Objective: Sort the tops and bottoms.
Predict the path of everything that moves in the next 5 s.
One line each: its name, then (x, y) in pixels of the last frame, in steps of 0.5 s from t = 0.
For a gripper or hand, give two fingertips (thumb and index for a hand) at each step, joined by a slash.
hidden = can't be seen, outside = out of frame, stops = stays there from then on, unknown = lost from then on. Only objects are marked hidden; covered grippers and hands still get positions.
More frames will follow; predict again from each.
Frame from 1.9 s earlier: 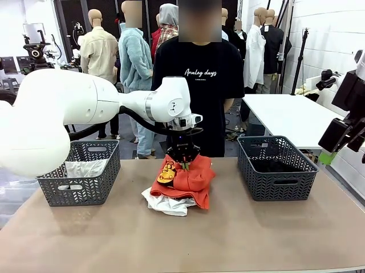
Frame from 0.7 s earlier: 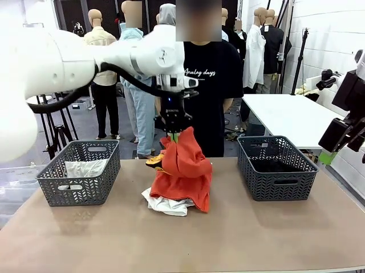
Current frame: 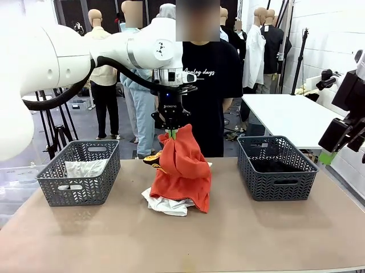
red cartoon-print shorts: (181, 168) (170, 152) (171, 148) (171, 145) stops
hand on the left: outside outside outside outside outside outside outside (134, 136)/(130, 142) (115, 128)/(109, 138) (95, 120)/(88, 133) (94, 120)/(88, 133)
hand on the right: outside outside outside outside outside outside outside (226, 152)/(226, 158) (230, 153)/(231, 160) stops
robot's left gripper: (173, 139)/(172, 139) (159, 106)/(158, 105) (166, 93)/(165, 93) stops

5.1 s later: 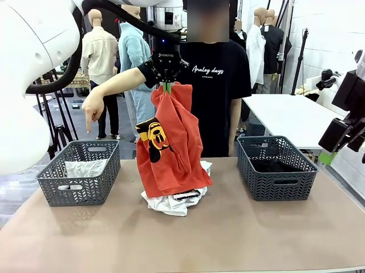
red cartoon-print shorts: (172, 143) (172, 143) (158, 108) (153, 105) (136, 99) (87, 88) (103, 105) (99, 105) (92, 117) (84, 126) (85, 136)
hand on the left: (94, 120)/(88, 133) (90, 117)/(84, 129) (92, 114)/(86, 126) (92, 111)/(87, 122) (93, 108)/(87, 119) (92, 107)/(86, 118) (95, 110)/(90, 121) (132, 125)/(128, 133) (161, 140)/(160, 146) outside outside
robot's left gripper: (168, 93)/(167, 93) (168, 93)/(167, 93) (144, 57)/(143, 56) (120, 45)/(119, 45) (116, 39)/(115, 39) (83, 34)/(82, 34) (88, 59)/(87, 59) (91, 51)/(90, 51) (80, 74)/(79, 74) (75, 88)/(74, 87) (75, 98)/(74, 98)

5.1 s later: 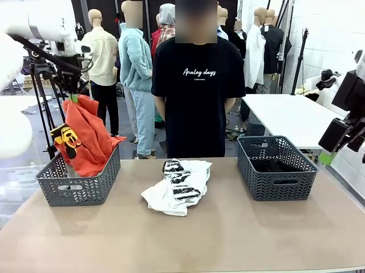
red cartoon-print shorts: (86, 139) (86, 147) (86, 152) (86, 155) stops
robot's left gripper: (74, 104)/(73, 104) (82, 120)/(81, 120) (84, 123)/(83, 123) (84, 148)/(83, 148) (83, 152)/(81, 153) (87, 151)/(76, 151) (90, 146)/(71, 148) stops

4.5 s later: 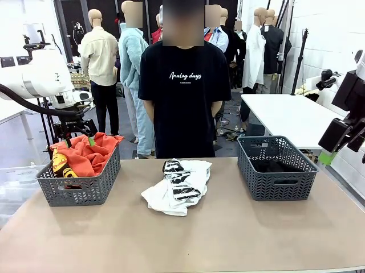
robot's left gripper: (91, 146)/(70, 147) (91, 146)/(70, 147) (91, 146)/(70, 147) (91, 146)/(70, 147) (91, 119)/(73, 117) (75, 111)/(59, 110) (80, 119)/(66, 114) (77, 143)/(65, 131) (59, 121)/(49, 108) (64, 124)/(55, 112) (62, 122)/(53, 109)
robot's right gripper: (352, 151)/(325, 162) (352, 151)/(325, 162) (352, 151)/(325, 162) (352, 151)/(325, 162) (352, 151)/(325, 162) (352, 151)/(325, 162) (352, 151)/(325, 162) (352, 151)/(325, 162) (352, 151)/(325, 162) (352, 151)/(325, 162) (329, 135)/(304, 146)

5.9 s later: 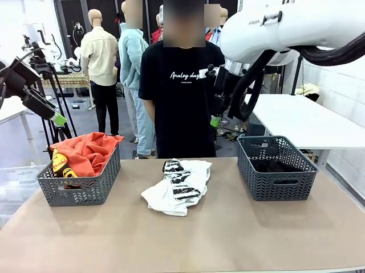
robot's right gripper: (229, 119)/(213, 125) (229, 110)/(213, 117) (189, 120)/(176, 131) (178, 142)/(165, 152) (178, 146)/(165, 156) (188, 168)/(173, 177) (188, 169)/(173, 178) (186, 155)/(168, 163) (193, 162)/(174, 170) (190, 168)/(171, 173) (189, 172)/(171, 175)

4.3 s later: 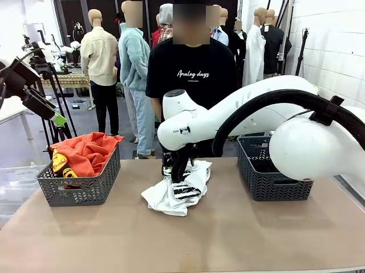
white T-shirt with black lettering: (179, 188) (179, 188) (179, 188) (178, 188) (178, 188) (178, 184) (180, 167) (181, 150) (184, 128) (188, 102) (194, 92)
robot's right gripper: (192, 166)/(172, 172) (190, 171)/(171, 174) (186, 174)/(173, 176) (181, 175)/(178, 176) (179, 174)/(176, 175) (180, 173)/(177, 174) (175, 125)/(172, 125) (177, 114)/(173, 114) (183, 97)/(179, 97) (190, 52)/(186, 53) (192, 51)/(187, 52)

